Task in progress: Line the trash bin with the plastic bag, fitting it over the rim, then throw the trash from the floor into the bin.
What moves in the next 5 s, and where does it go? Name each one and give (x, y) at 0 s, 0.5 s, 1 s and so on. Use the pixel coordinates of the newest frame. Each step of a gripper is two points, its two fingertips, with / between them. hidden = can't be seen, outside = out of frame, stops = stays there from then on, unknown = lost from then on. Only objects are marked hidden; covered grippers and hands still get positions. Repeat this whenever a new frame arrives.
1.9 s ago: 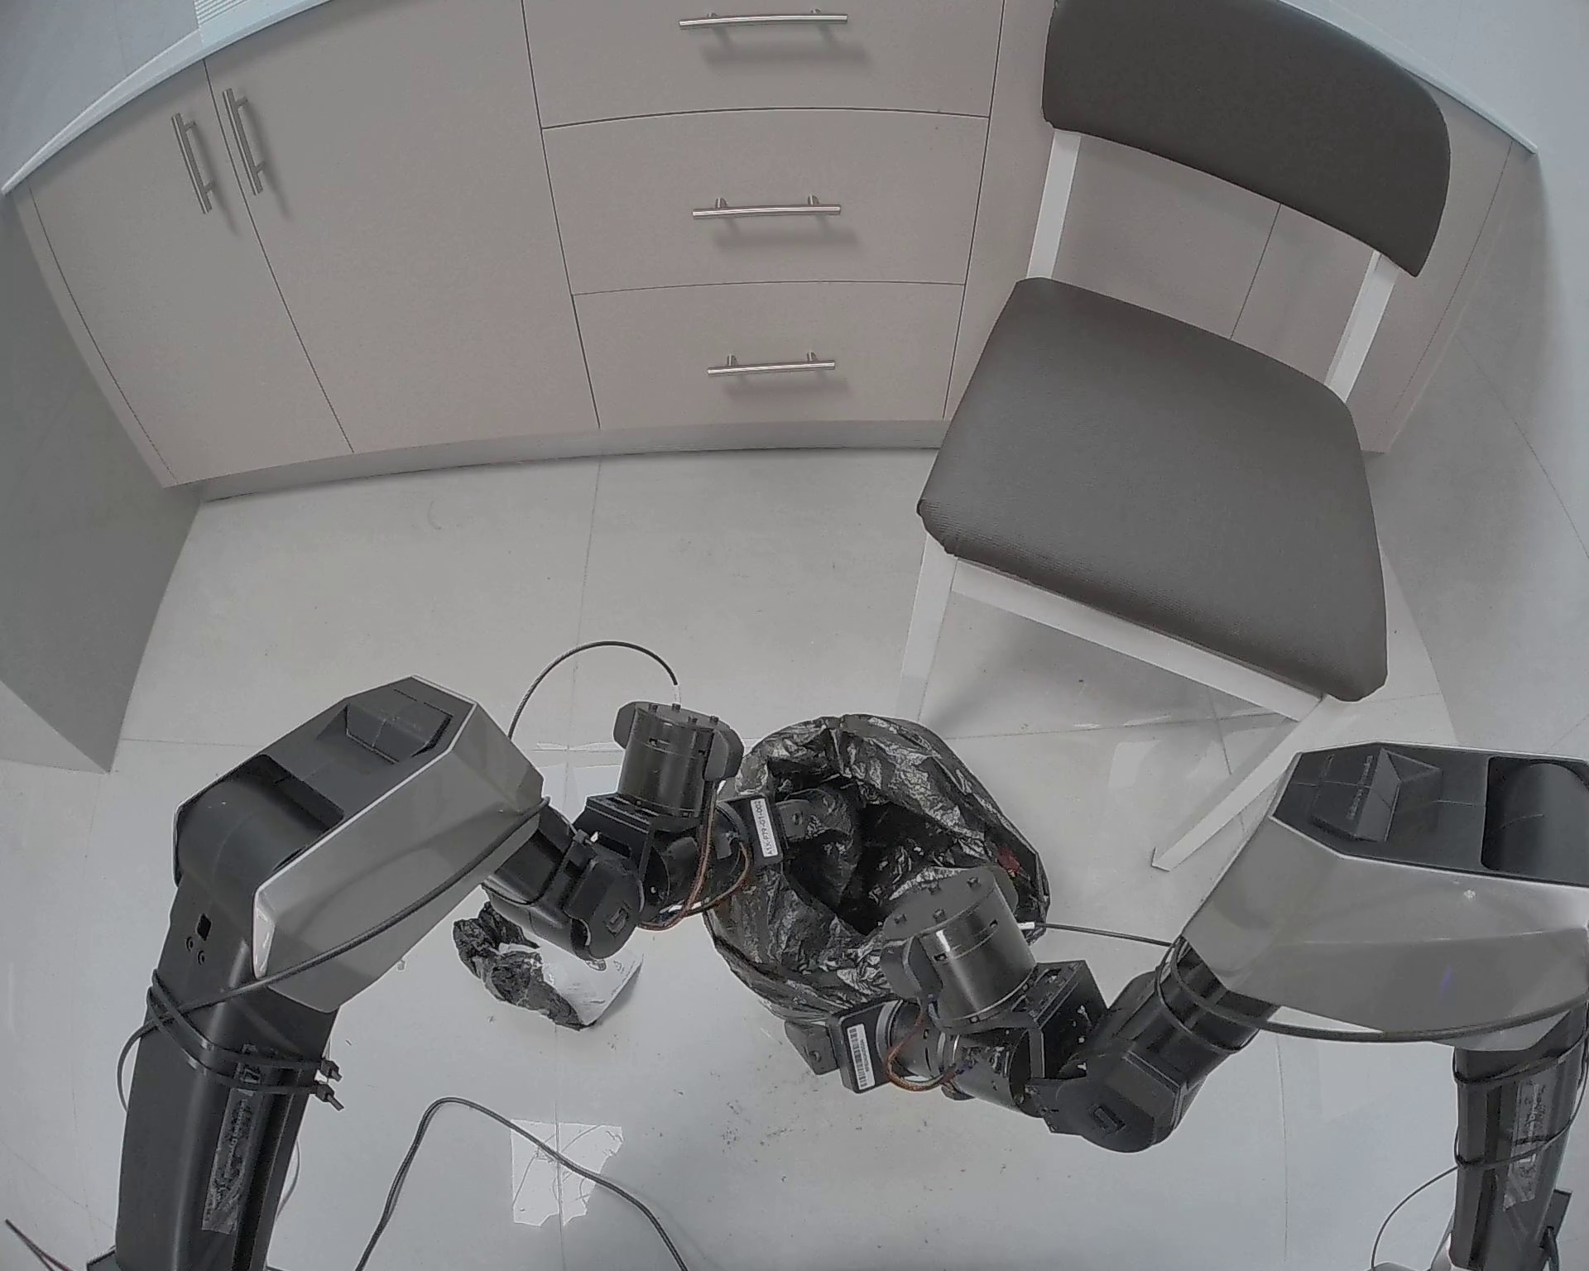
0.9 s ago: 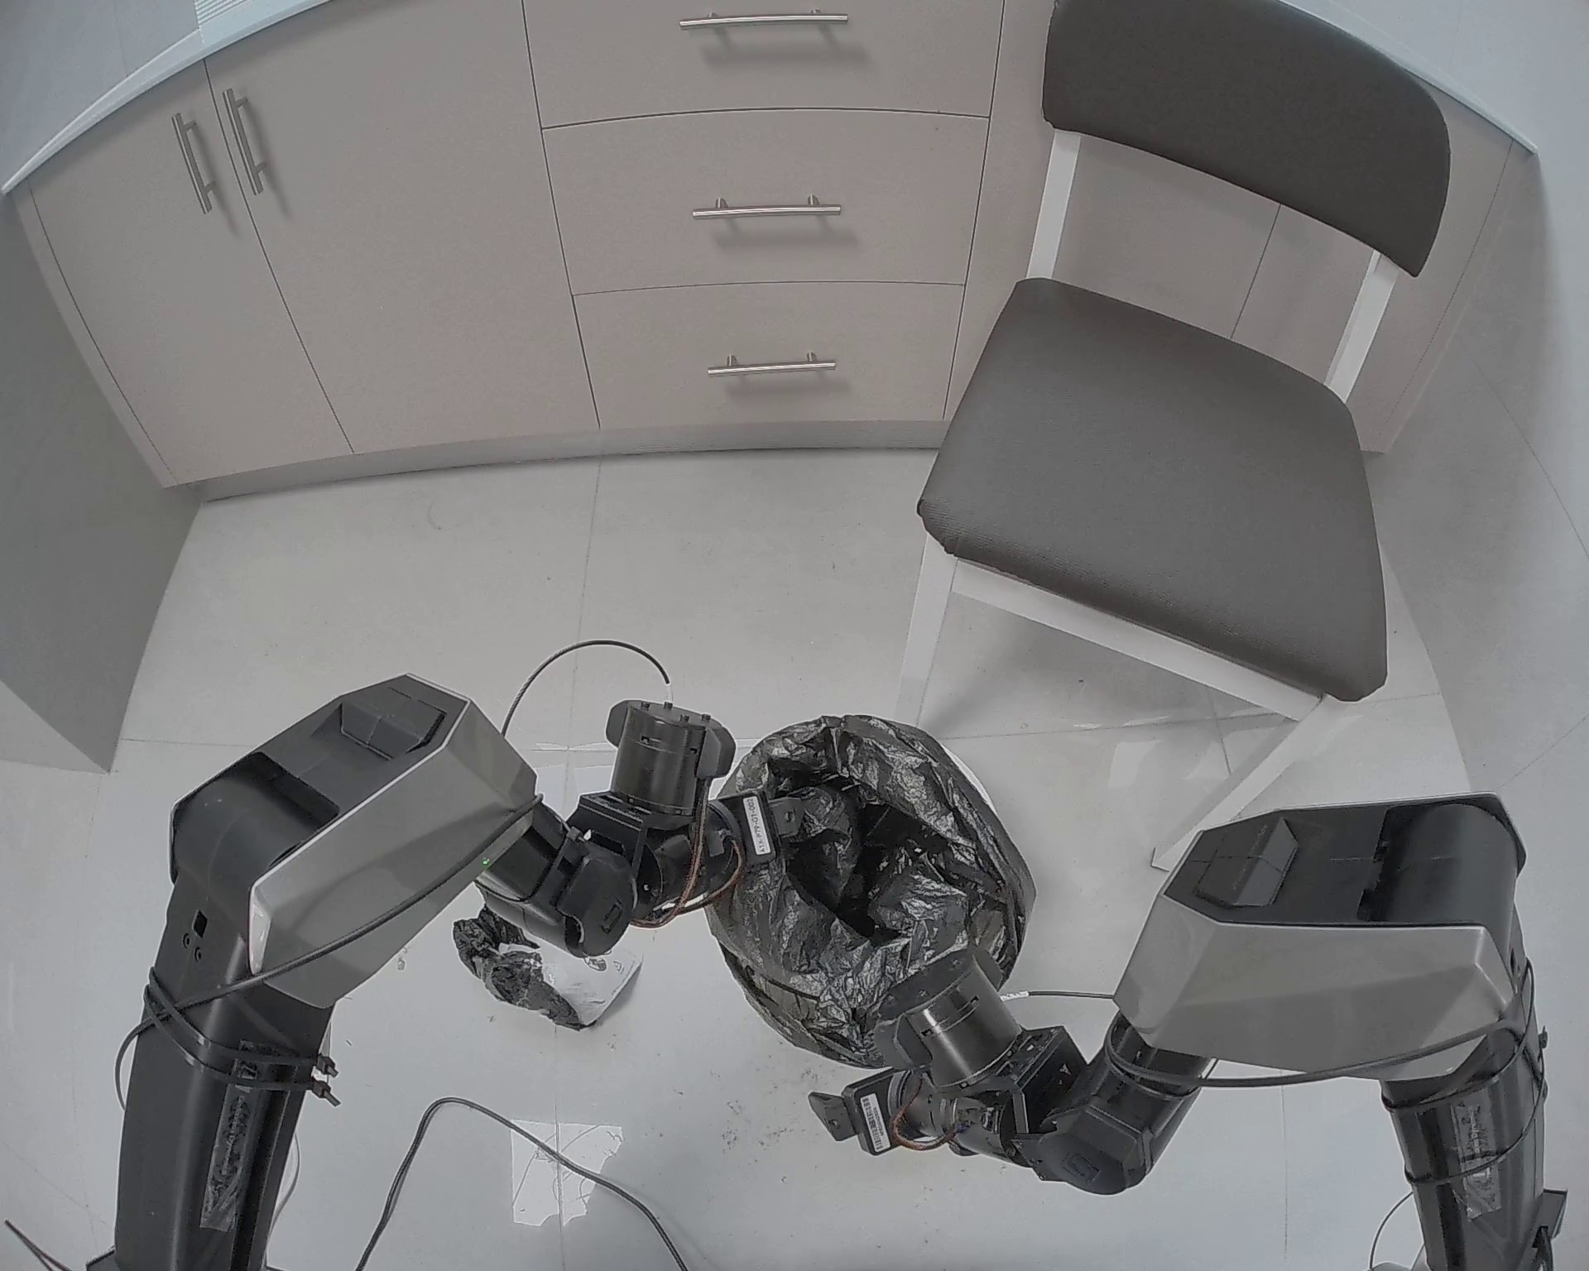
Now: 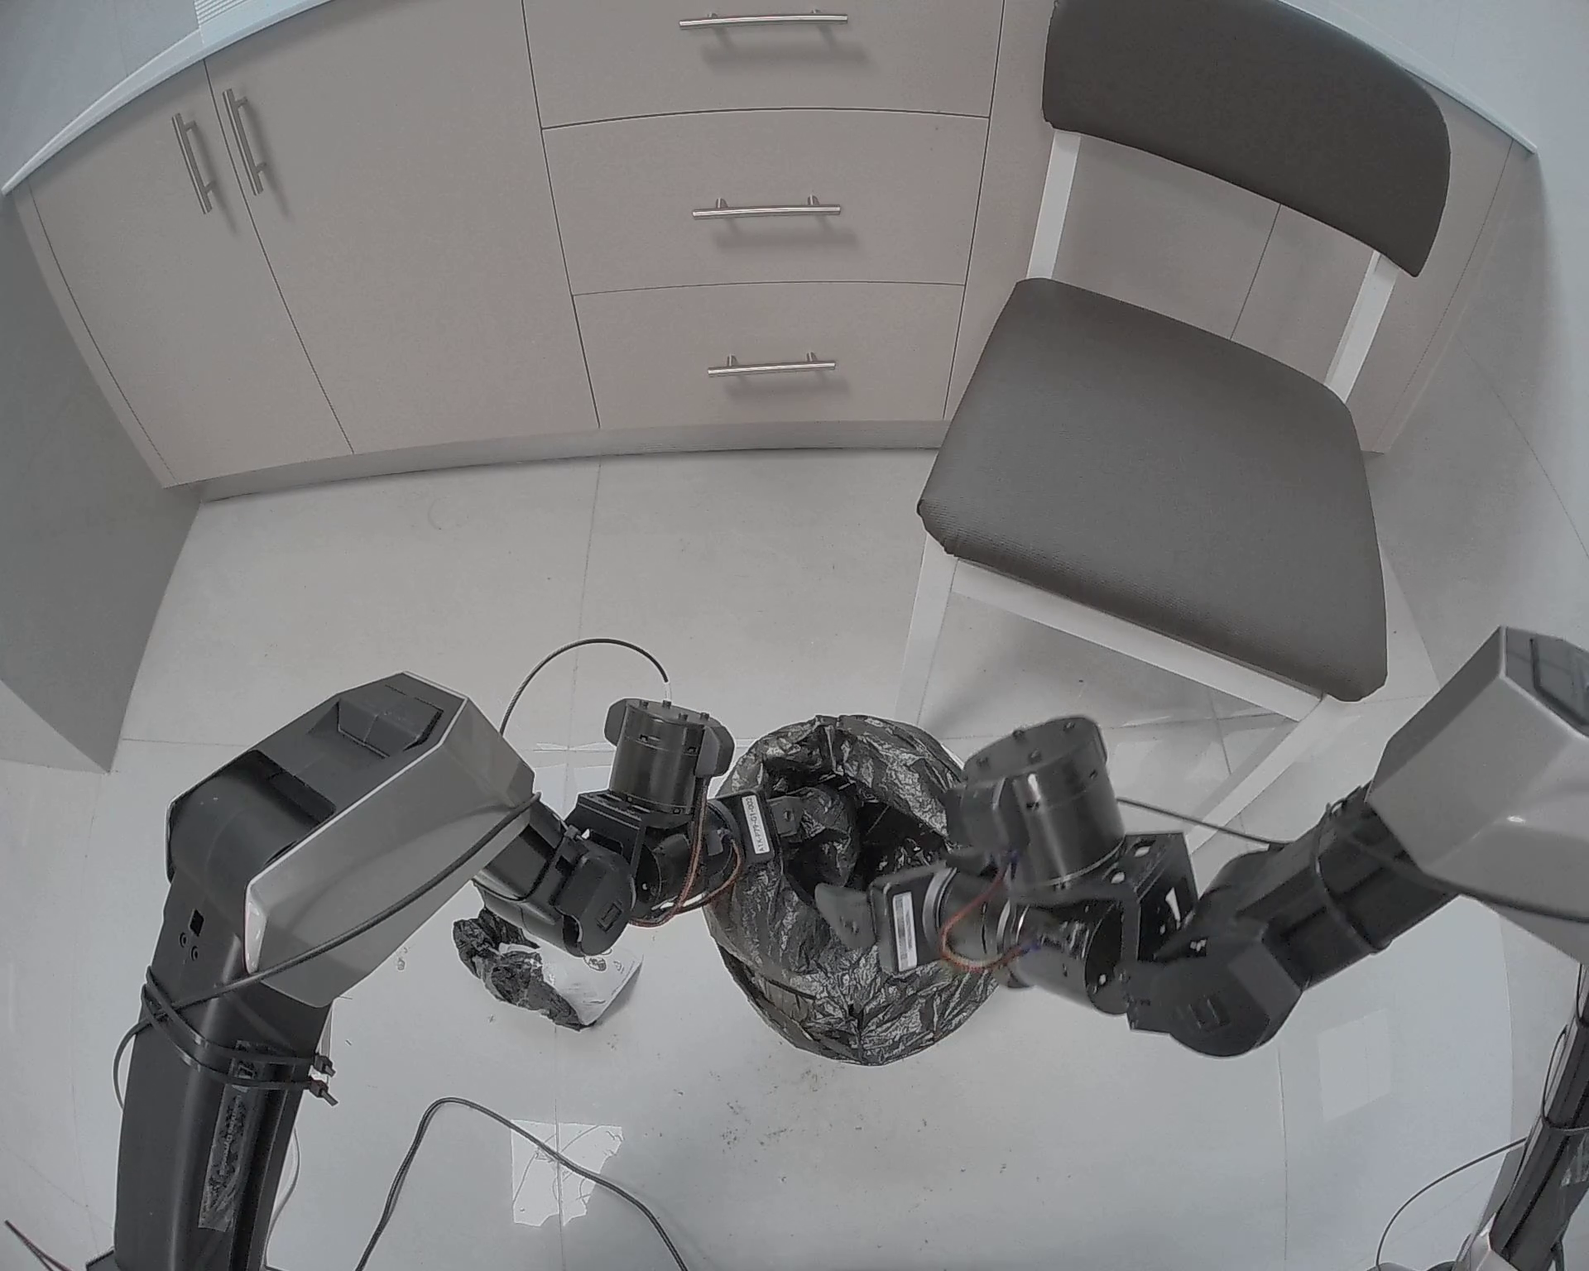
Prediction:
robot's right gripper: (826, 890)/(959, 854) (873, 792)/(998, 771) (905, 794)/(1022, 775) (933, 766)/(1046, 754) (948, 766)/(1058, 757) (957, 760)/(1064, 754) (958, 756)/(1066, 752) (974, 745)/(1082, 742) (996, 745)/(1102, 744) (1014, 759)/(1117, 759) (1014, 764)/(1115, 764)

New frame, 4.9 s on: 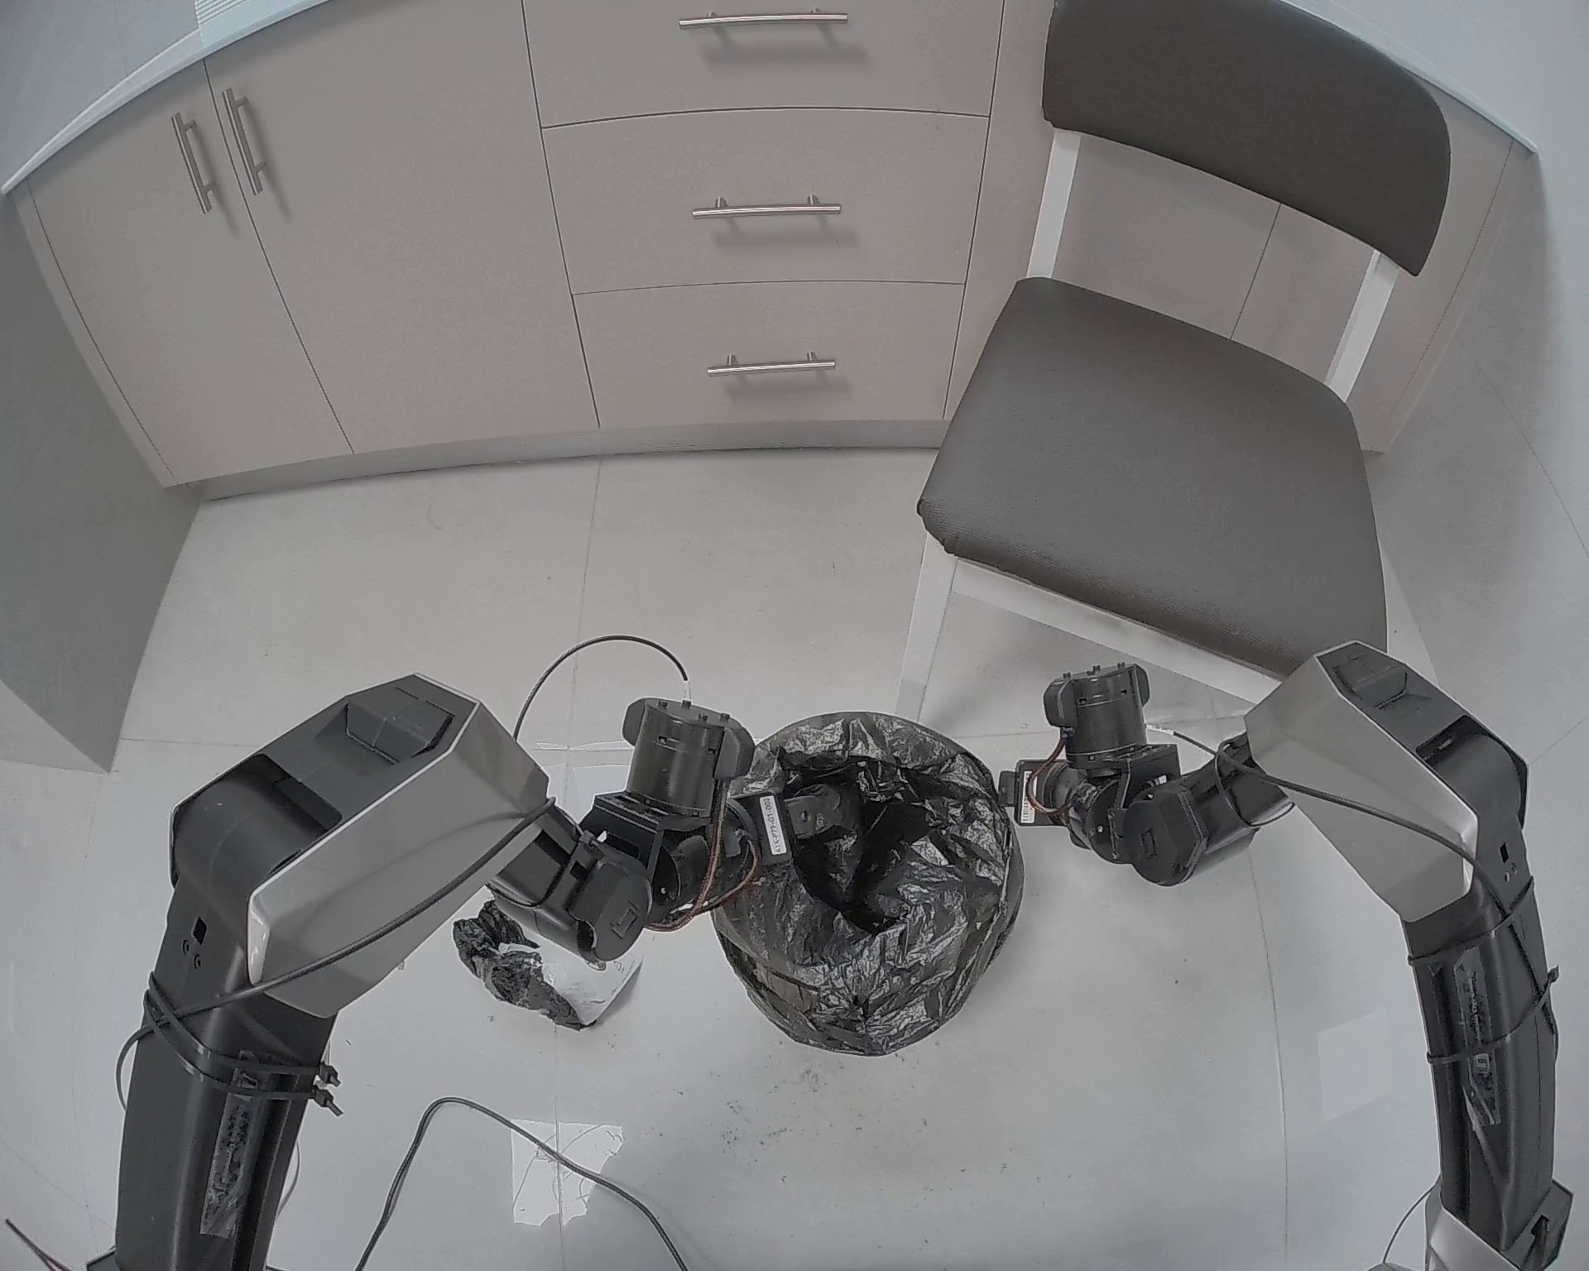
black plastic bag: (869, 884) (869, 884) (869, 884) (869, 884) (869, 880) (869, 875) (867, 870) (858, 872) (849, 884) (841, 894) (834, 906)
round trash bin: (869, 884) (869, 884) (869, 884) (869, 884) (869, 884) (869, 883) (867, 880) (855, 881) (846, 891) (839, 899) (834, 909)
robot's right gripper: (1011, 773)/(1112, 772) (971, 747)/(1082, 743) (902, 769)/(1017, 753) (883, 764)/(994, 744) (893, 713)/(1003, 703) (903, 693)/(1013, 686) (916, 684)/(1023, 680) (922, 704)/(1026, 701) (941, 721)/(1043, 716) (919, 749)/(1023, 733) (947, 754)/(1053, 736)

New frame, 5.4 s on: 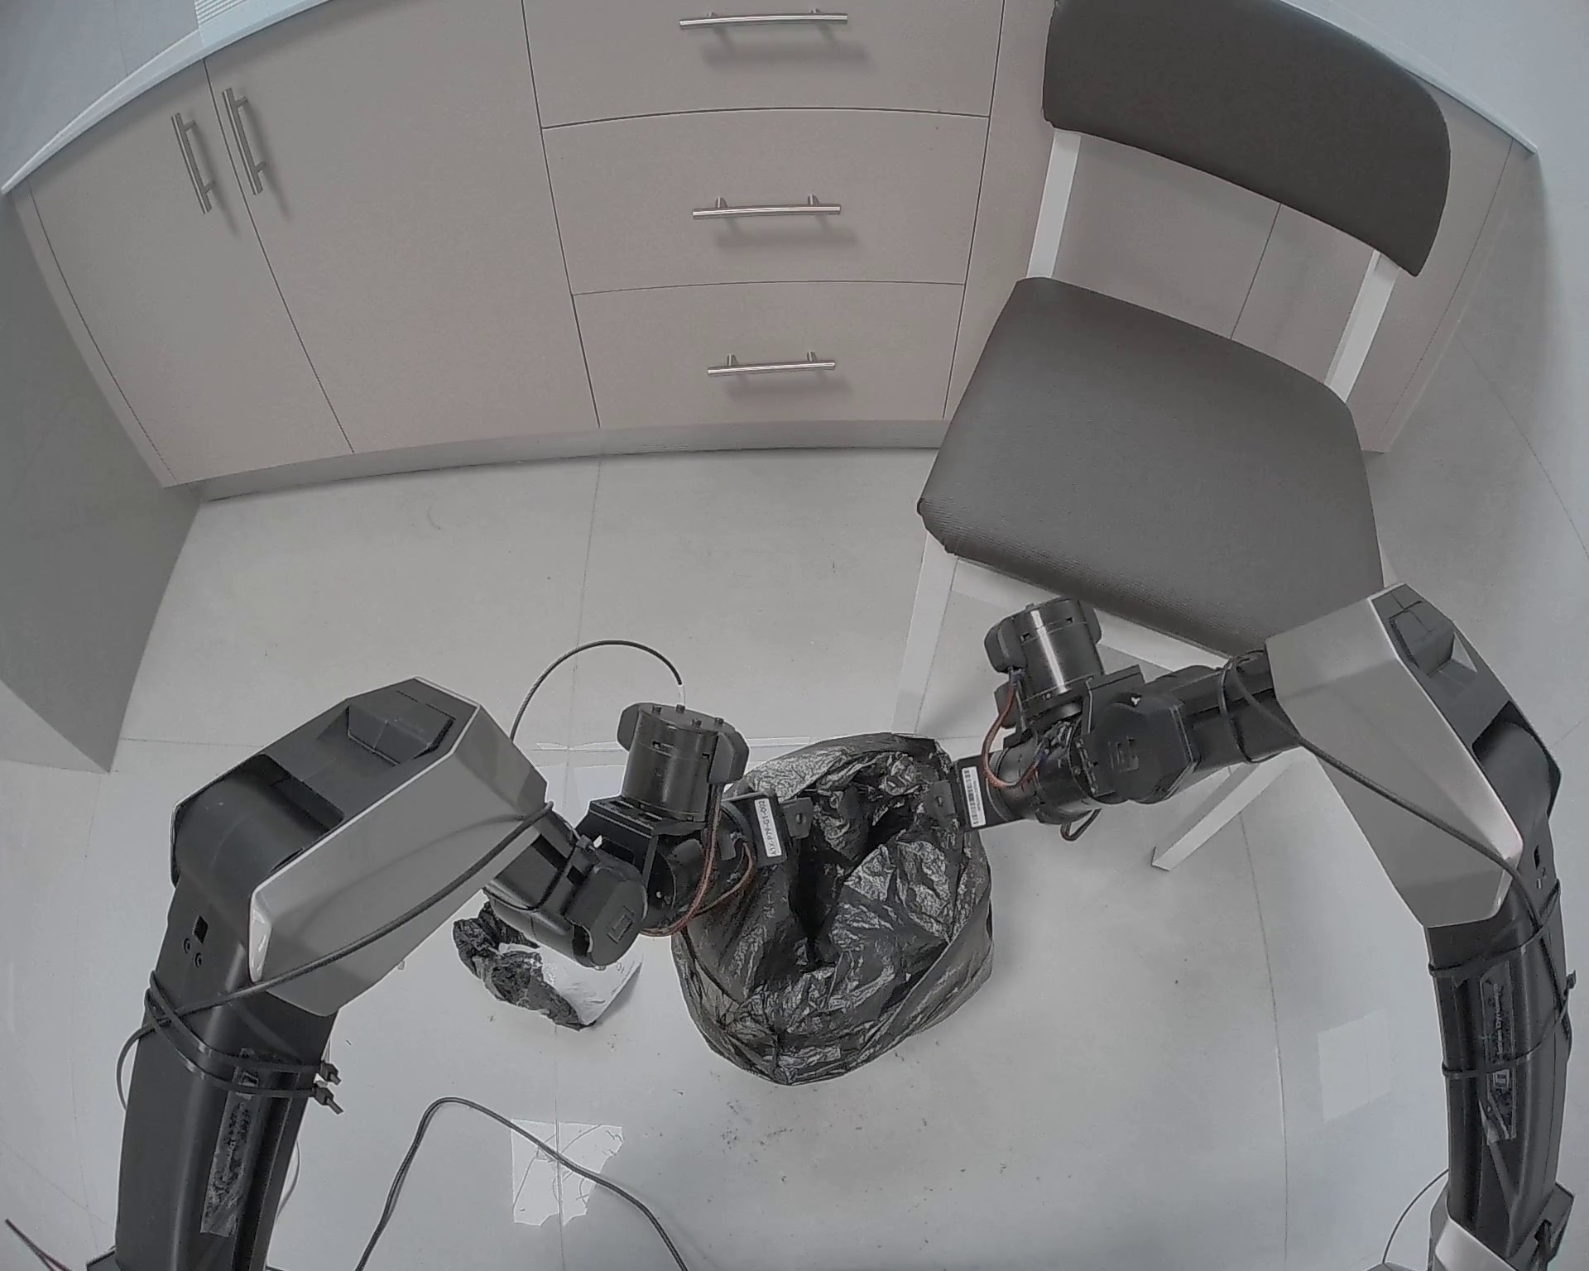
black plastic bag: (834, 906) (834, 906) (834, 894) (841, 871) stops
round trash bin: (834, 909) (834, 909) (834, 896) (841, 874) stops
robot's left gripper: (699, 832)/(806, 810) (688, 839)/(794, 829) (649, 824)/(756, 826) (635, 802)/(742, 801) (654, 782)/(764, 779) (662, 789)/(772, 785) (657, 804)/(766, 801) (649, 808)/(757, 805) (644, 810)/(751, 806) (650, 793)/(758, 783) (648, 751)/(761, 734)
robot's right gripper: (932, 804)/(1037, 780) (931, 847)/(1036, 821) (961, 852)/(1066, 825) (970, 820)/(1075, 797) (971, 799)/(1076, 779) (916, 864)/(1024, 832) (895, 894)/(1003, 859) (927, 883)/(1033, 853) (942, 881)/(1046, 852) (935, 856)/(1042, 827) (922, 809)/(1036, 780)

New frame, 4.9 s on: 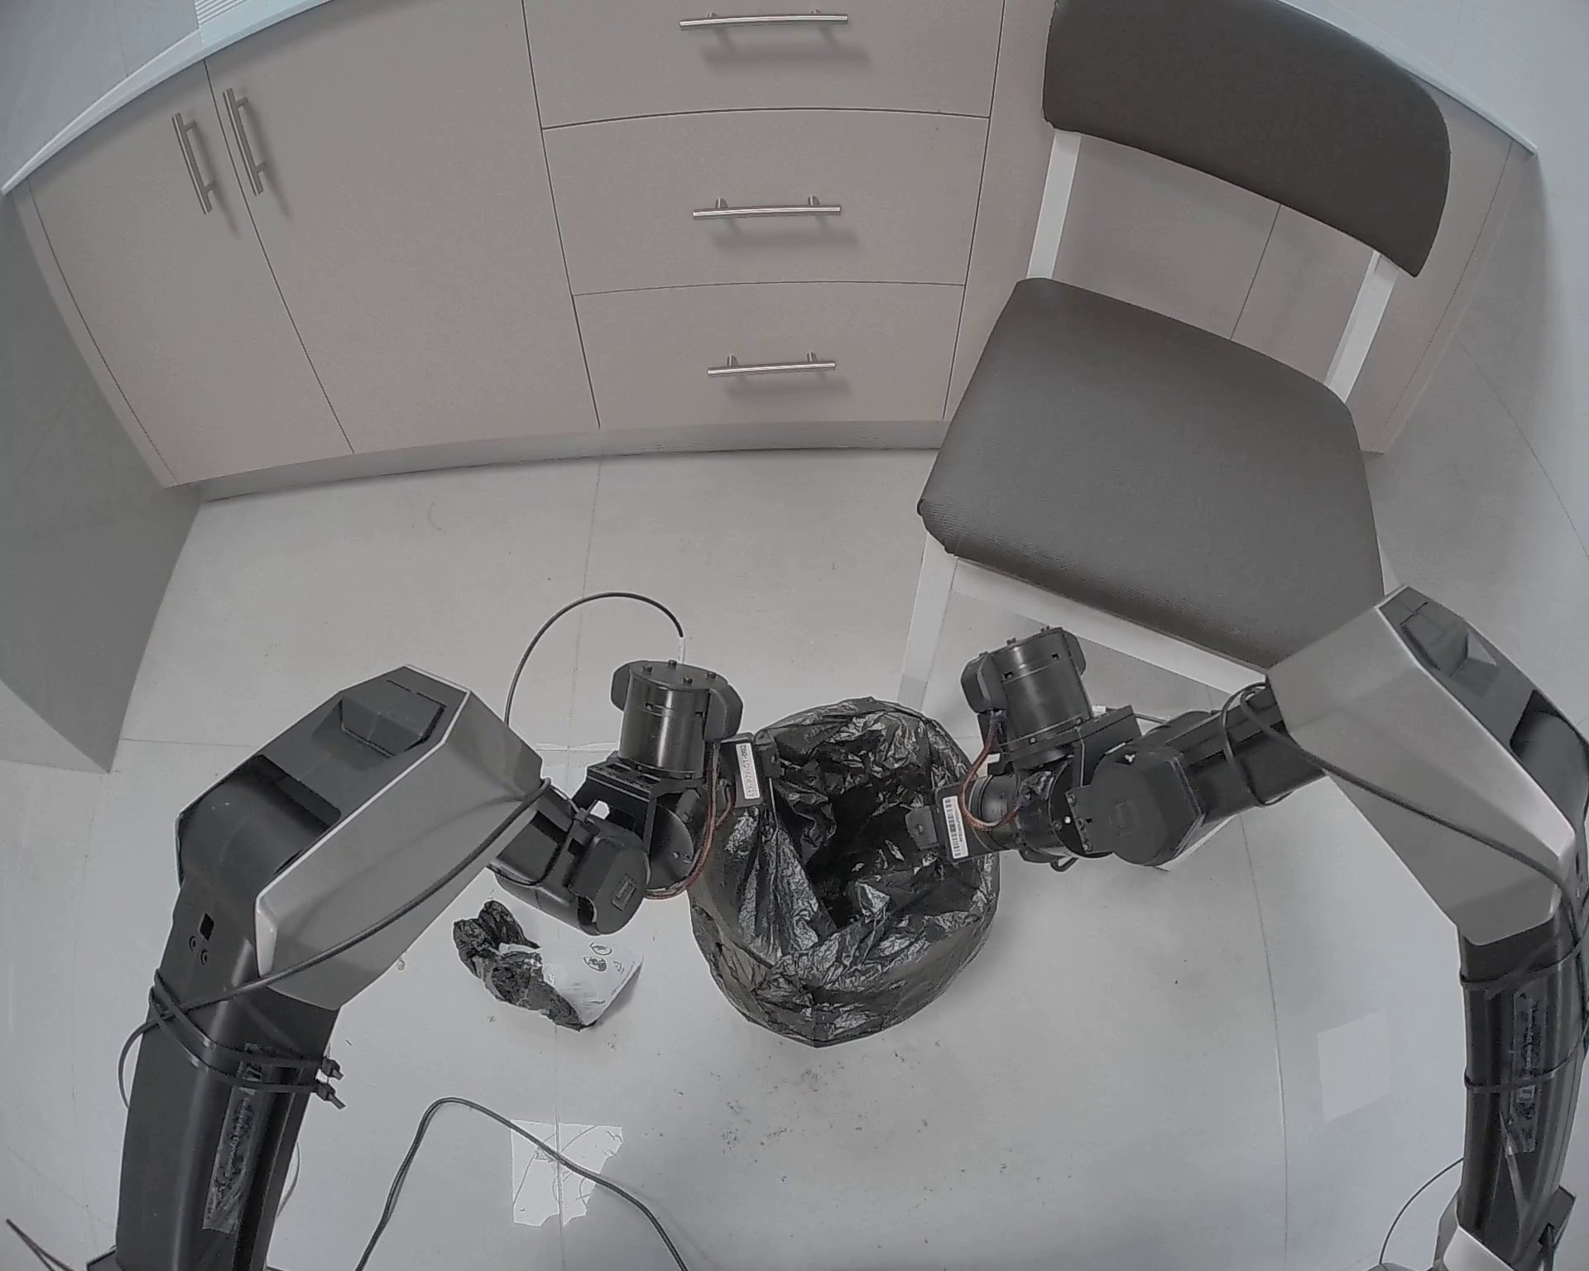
robot's left gripper: (652, 757)/(764, 741) (627, 743)/(745, 726) (583, 800)/(707, 791) (455, 777)/(560, 754) (436, 774)/(530, 747) (430, 1032)/(523, 1028) (437, 1111)/(528, 1108) (461, 1054)/(546, 1024) (472, 1004)/(555, 966) (461, 990)/(542, 954) (475, 972)/(556, 940)
robot's right gripper: (919, 818)/(1032, 790) (910, 799)/(1037, 773) (928, 688)/(1047, 703) (917, 714)/(1022, 740) (918, 734)/(1020, 761) (924, 737)/(1025, 765) (931, 724)/(1030, 753) (934, 718)/(1033, 747) (946, 713)/(1042, 744) stops

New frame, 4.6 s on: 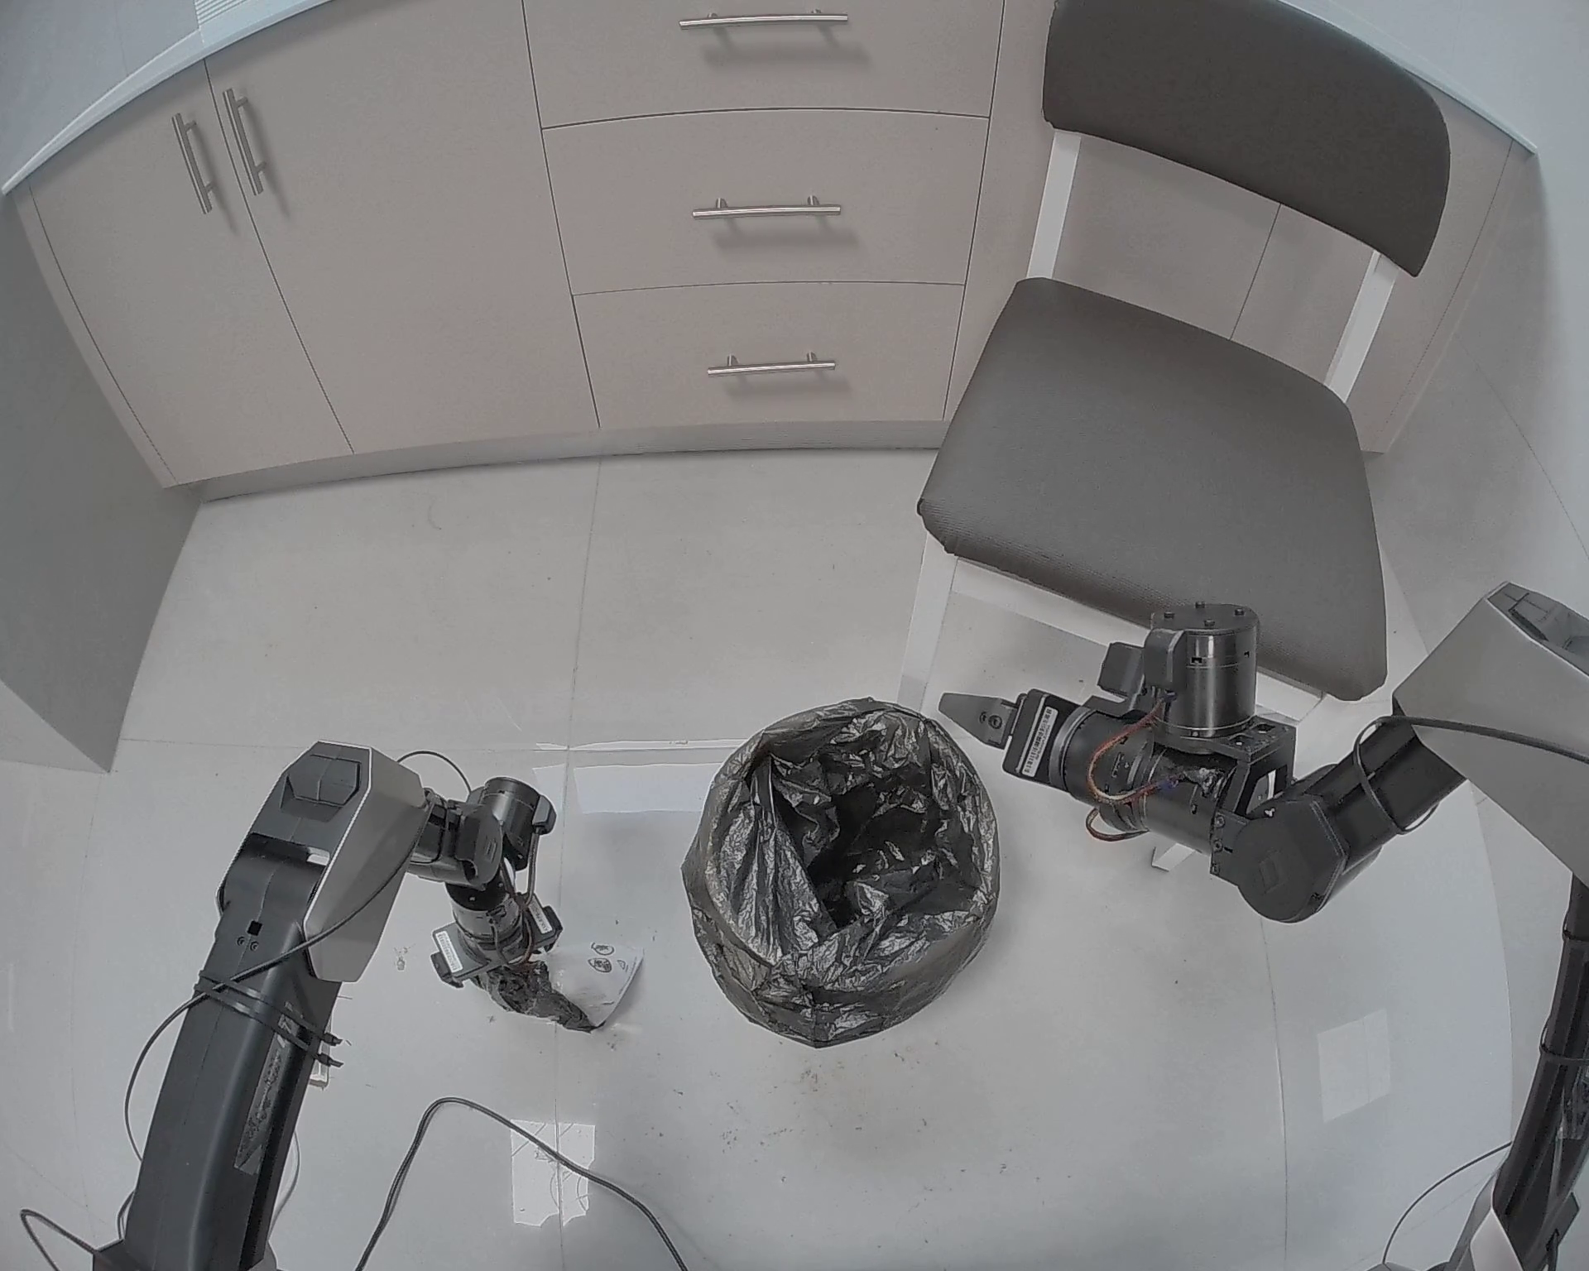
black plastic bag: (842, 871) (842, 871) (842, 871) (842, 871) (842, 871) (847, 871) (859, 869) (901, 886) stops
round trash bin: (842, 874) (842, 874) (842, 874) (842, 874) (842, 874) (847, 873) (859, 871) (901, 889) stops
crumpled black and white wrapper: (549, 973) (554, 990) (561, 1006) (572, 1021) (580, 1026) (603, 992) (658, 921) (742, 909) (837, 894) (899, 915) (936, 919)
robot's left gripper: (465, 985)/(546, 951) (476, 979)/(557, 947) (482, 1014)/(561, 983) (485, 1028)/(563, 1000) (522, 1010)/(527, 1008) (538, 988)/(543, 985) (603, 890)/(610, 887) (670, 849)/(678, 846) (765, 834)/(774, 831) (875, 833)/(884, 834) (895, 815)/(903, 817)
robot's right gripper: (948, 700)/(1043, 731) (948, 706)/(1043, 736) (951, 702)/(1046, 733) (955, 697)/(1050, 729) (960, 692)/(1054, 725) (960, 693)/(1054, 725) (977, 659)/(1070, 696) (992, 626)/(1085, 666) stops

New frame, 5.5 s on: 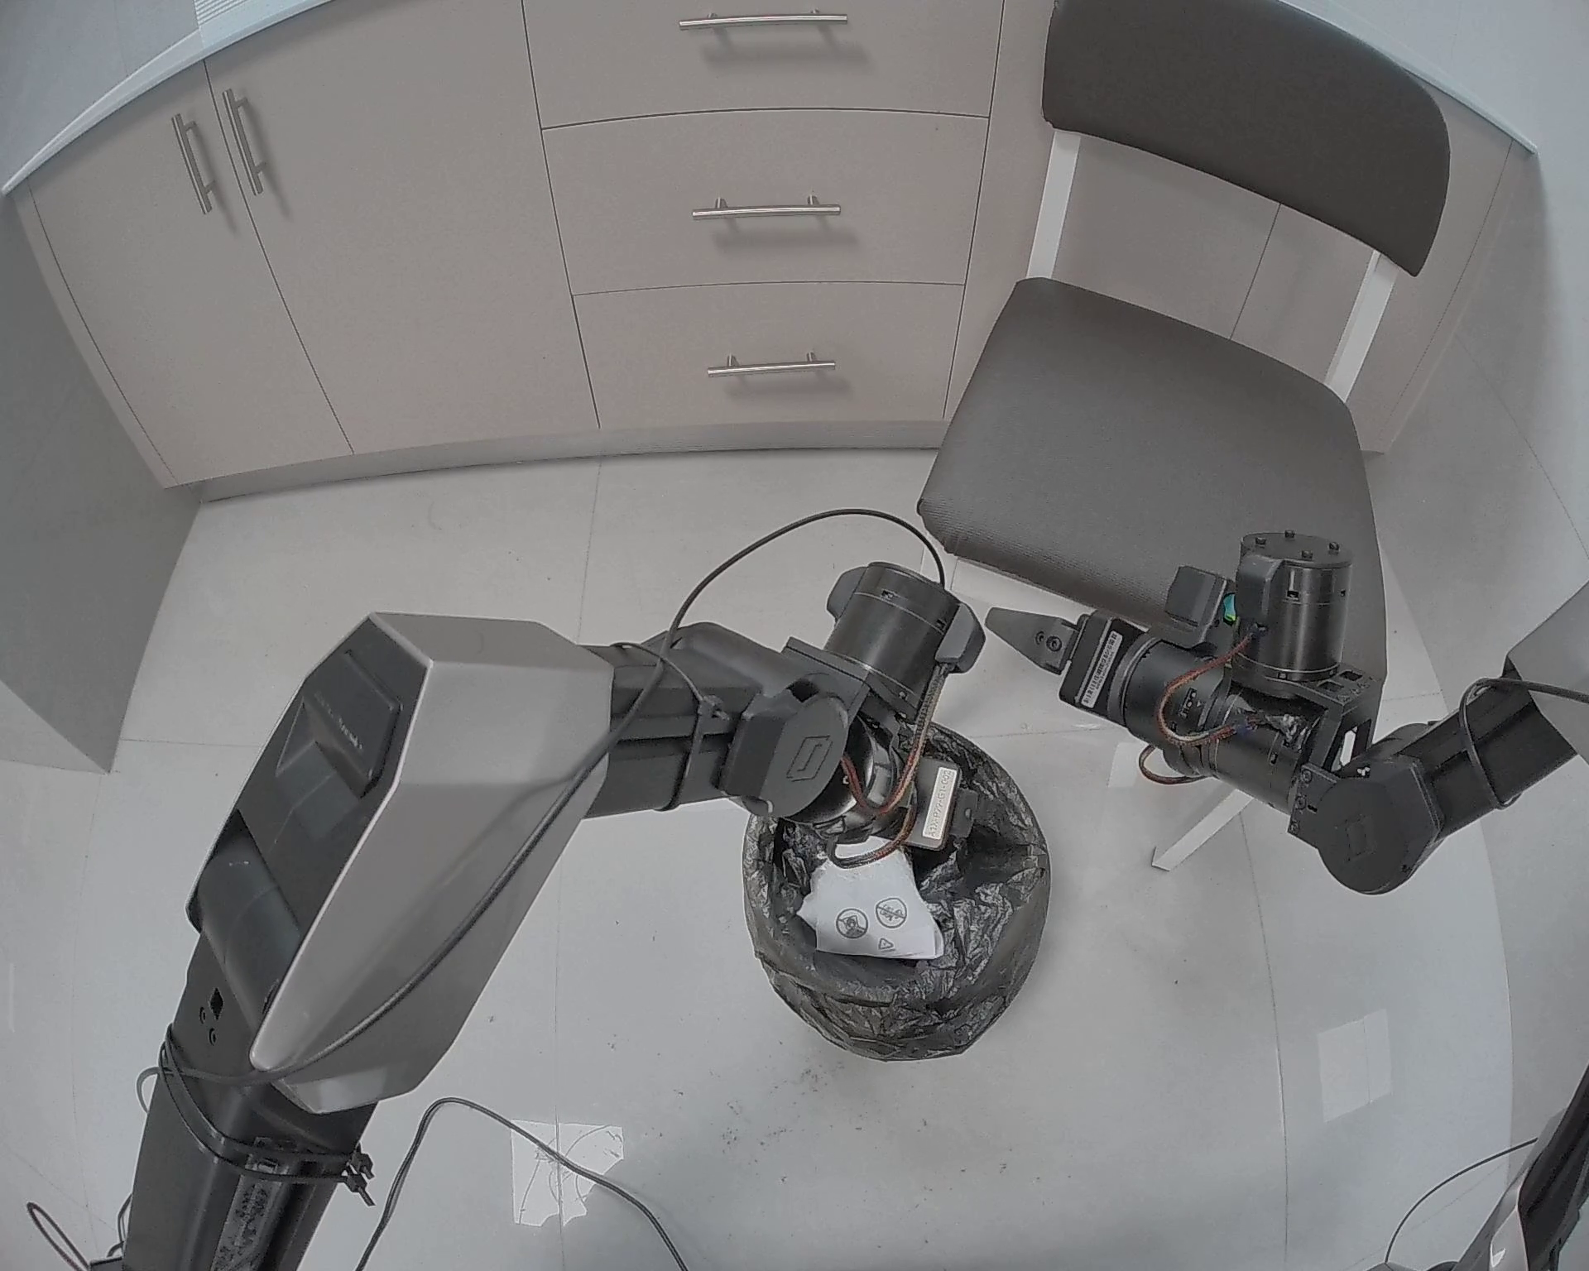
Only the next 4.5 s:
black plastic bag: (896, 886) (896, 886) (896, 886) (896, 886) (896, 886) (896, 886) (900, 891) (921, 912) (949, 934) (963, 943)
round trash bin: (896, 889) (896, 889) (896, 889) (896, 889) (896, 889) (896, 889) (900, 893) (921, 913) (949, 934) (963, 943)
crumpled black and white wrapper: (871, 891) (871, 886) (871, 886) (871, 889) (871, 892) (874, 905) (881, 932) (892, 951) (920, 966) (932, 963)
robot's left gripper: (824, 791)/(954, 821) (783, 775)/(916, 805) (478, 777)/(643, 844) (67, 755)/(202, 709) outside/(61, 637) (86, 924)/(181, 873) (134, 988)/(229, 948) (149, 996)/(246, 958) stops
robot's right gripper: (995, 615)/(1089, 656) (963, 653)/(1062, 686) (928, 783)/(933, 783) (863, 822)/(868, 822) (842, 828)/(847, 828) (858, 833)/(863, 833) (916, 900)/(921, 900) (936, 938)/(941, 937) (970, 1004)/(975, 1003) (947, 994)/(952, 993)

